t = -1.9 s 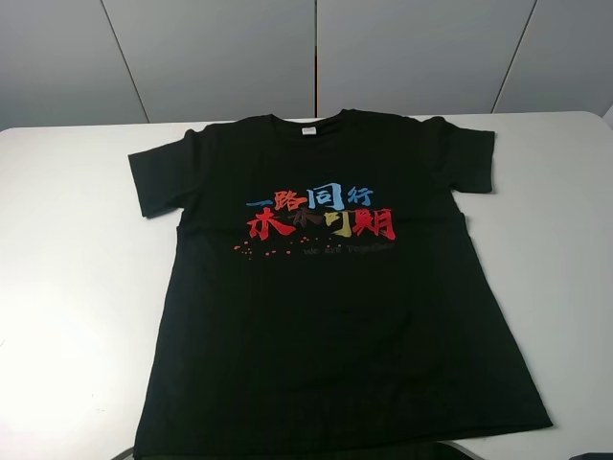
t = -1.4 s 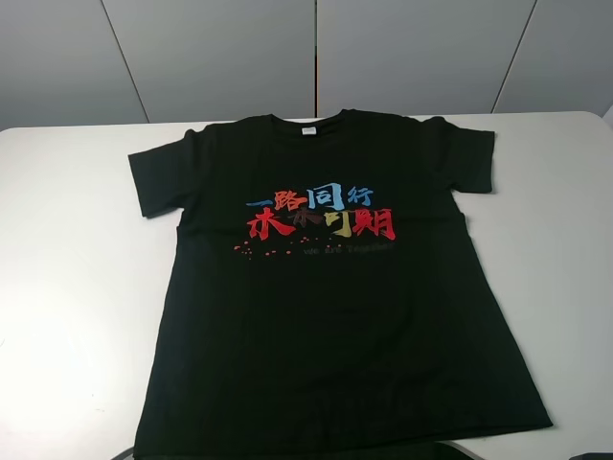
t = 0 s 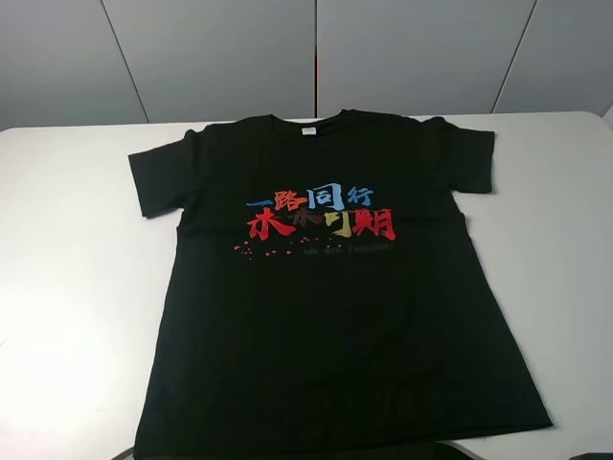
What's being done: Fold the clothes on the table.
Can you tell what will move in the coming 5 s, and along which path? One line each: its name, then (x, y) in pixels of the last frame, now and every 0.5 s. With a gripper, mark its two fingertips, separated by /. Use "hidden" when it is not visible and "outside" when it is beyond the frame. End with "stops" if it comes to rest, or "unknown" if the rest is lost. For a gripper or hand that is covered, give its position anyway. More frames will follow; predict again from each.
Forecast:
left gripper: outside outside (114, 172)/(103, 123) (161, 232)/(162, 203) (186, 255)/(193, 232) (194, 235)/(200, 213) (196, 236)/(202, 215) (195, 248)/(201, 227) (194, 253)/(200, 232) (194, 250)/(199, 233) (194, 244)/(198, 234)
right gripper: outside (575, 99)/(572, 77) (507, 163)/(504, 143) (463, 197)/(462, 179) (454, 203)/(454, 185) (444, 215)/(445, 195) (432, 219)/(434, 198) (429, 229)/(431, 209) (429, 237)/(430, 217) (428, 241)/(430, 220) (427, 243)/(429, 222)

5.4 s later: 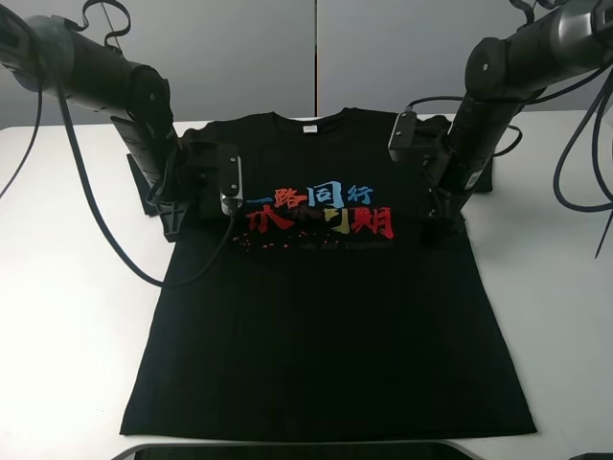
black printed T-shirt: (322, 282) (322, 282) (322, 280) (322, 266) (323, 224) (324, 172) (325, 122) (331, 99) (326, 134) (319, 160) (317, 198)
left gripper: (194, 239)/(196, 234) (194, 239)/(196, 234) (194, 238)/(196, 233) (199, 209)/(201, 204) (199, 149)/(201, 144) (196, 82)/(197, 77) (198, 41)/(200, 36) outside (181, 53)/(185, 48) (170, 82)/(174, 77) (163, 129)/(168, 125)
right gripper: (427, 244)/(429, 223) (431, 230)/(431, 221) (432, 219)/(432, 215) (435, 191)/(434, 187) (441, 134)/(440, 129) (449, 69)/(448, 64) (464, 47)/(463, 42) outside (460, 52)/(455, 47) (456, 90)/(450, 84) (474, 168)/(465, 160)

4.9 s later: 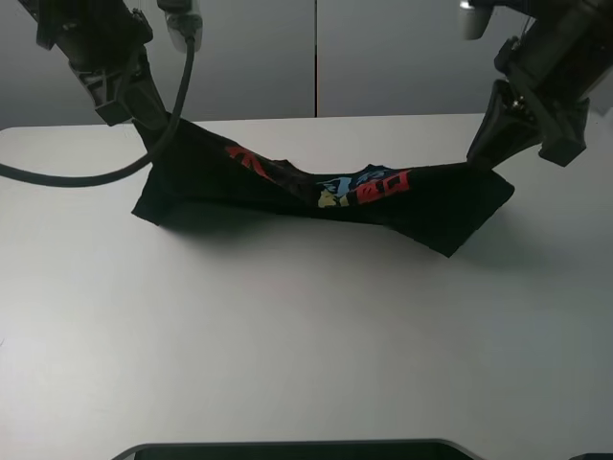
black printed T-shirt: (314, 191) (324, 221) (323, 219) (323, 218) (323, 218) (323, 219) (324, 218) (323, 200) (326, 159) (337, 102) (328, 115)
left gripper: (160, 126)/(165, 122) (172, 138)/(177, 133) (174, 132)/(179, 128) (174, 130)/(179, 126) (174, 130)/(179, 126) (174, 130)/(179, 126) (174, 130)/(179, 126) (176, 126)/(181, 121) (180, 99)/(185, 94) (182, 46)/(186, 41) (168, 65)/(173, 60)
right gripper: (477, 169)/(469, 161) (462, 170)/(451, 160) (416, 224)/(396, 216) (383, 294)/(361, 282) (375, 326)/(359, 303) (376, 332)/(366, 311) (383, 307)/(379, 299) (414, 239)/(411, 233) (448, 116)/(445, 110) (469, 29)/(466, 23) (465, 61)/(462, 55)

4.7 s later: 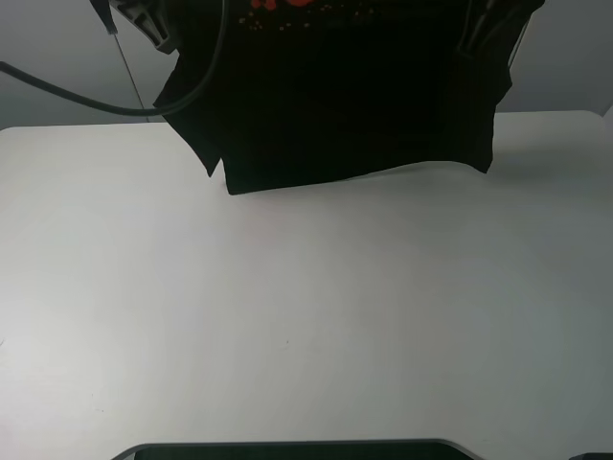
black printed T-shirt: (335, 81) (324, 133) (321, 165) (319, 185) (312, 192) (306, 202) (307, 210) stops
left gripper: (182, 27)/(186, 22) (161, 87)/(166, 82) (155, 116)/(160, 111) (156, 139)/(161, 134) (166, 157)/(170, 152) (176, 177)/(180, 172) (167, 174)/(185, 167) (146, 178)/(182, 175) (128, 190)/(177, 192) (132, 215)/(173, 213) (130, 221)/(170, 218)
right gripper: (471, 11)/(468, 6) (462, 89)/(458, 83) (460, 137)/(456, 131) (455, 167)/(452, 161) (448, 168)/(445, 163) (432, 180)/(429, 176) (424, 189)/(414, 174) (415, 186)/(440, 173) (406, 180)/(474, 176) (410, 184)/(475, 189) (403, 218)/(465, 221)

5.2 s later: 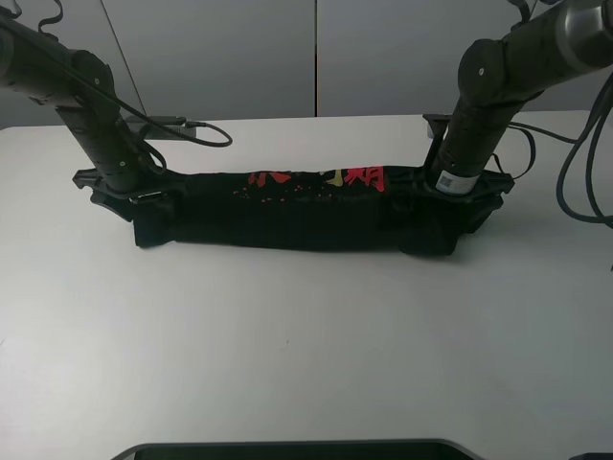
black printed T-shirt: (307, 211) (306, 209) (302, 202) (297, 193) (272, 183) (242, 193) (231, 200) (223, 205) (220, 205) stops
left gripper: (130, 221)/(170, 218) (130, 221)/(170, 218) (130, 221)/(170, 218) (130, 221)/(170, 218) (132, 221)/(171, 218) (132, 220)/(171, 218) (132, 220)/(171, 218) (131, 221)/(171, 218) (132, 199)/(176, 200) (131, 140)/(179, 145) (128, 106)/(177, 112)
right gripper: (402, 228)/(466, 232) (417, 229)/(456, 231) (413, 206)/(441, 208) (405, 177)/(424, 179) (368, 117)/(386, 122) (277, 139)/(293, 145) (247, 155)/(262, 162) (221, 175)/(236, 183) (210, 182)/(225, 190) (209, 184)/(225, 192) (194, 189)/(223, 200)

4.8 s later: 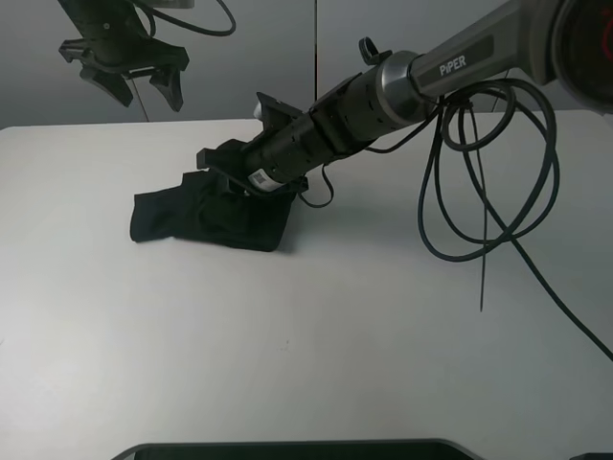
black printed T-shirt: (219, 205) (216, 205) (211, 204) (211, 204) (211, 204) (211, 204) (207, 203) stops
left gripper: (128, 105)/(178, 111) (127, 106)/(176, 112) (127, 106)/(177, 112) (142, 114)/(187, 119) (183, 125)/(228, 138) (173, 147)/(214, 159) (128, 160)/(163, 166) (110, 166)/(151, 166) (86, 142)/(135, 143) (41, 130)/(86, 131) (0, 153)/(29, 150)
right gripper: (209, 190)/(224, 197) (178, 187)/(222, 203) (169, 175)/(227, 187) (239, 190)/(282, 168) (365, 165)/(422, 152) (391, 159)/(451, 149) (392, 161)/(452, 151) (392, 164)/(452, 153) (418, 145)/(486, 130) (479, 147)/(553, 129) (540, 182)/(609, 165)

